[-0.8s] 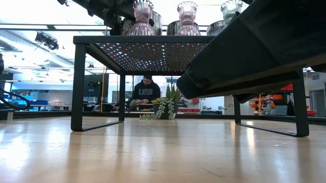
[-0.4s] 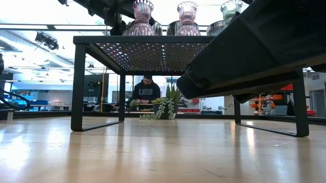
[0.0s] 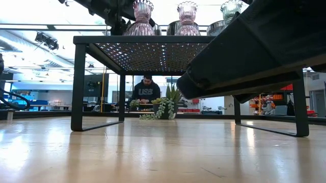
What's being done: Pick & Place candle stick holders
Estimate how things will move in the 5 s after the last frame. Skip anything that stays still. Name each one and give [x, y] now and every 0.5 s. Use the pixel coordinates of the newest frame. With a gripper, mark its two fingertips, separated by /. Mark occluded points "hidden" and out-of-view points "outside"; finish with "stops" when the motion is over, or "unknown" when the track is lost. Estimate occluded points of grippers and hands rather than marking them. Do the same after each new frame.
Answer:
robot's left gripper: [148, 39]/[154, 23] [143, 13]/outside outside [84, 13]/outside [82, 37]/[66, 22] [90, 40]/[78, 29] [93, 45]/[81, 35] [93, 57]/[76, 44] [95, 60]/[83, 43] [95, 60]/[82, 41] [85, 27]/[57, 1]
robot's right gripper: [173, 34]/[171, 47] [171, 28]/[169, 41] outside outside outside [267, 18]/[267, 19] [240, 44]/[240, 44] [241, 65]/[241, 66] [239, 50]/[239, 50] [241, 50]/[241, 51] [258, 10]/[257, 11]

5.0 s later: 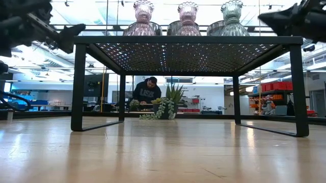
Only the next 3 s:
robot's left gripper: [85, 27]/[57, 1] [70, 16]/outside [69, 17]/outside [73, 27]/[28, 5] stops

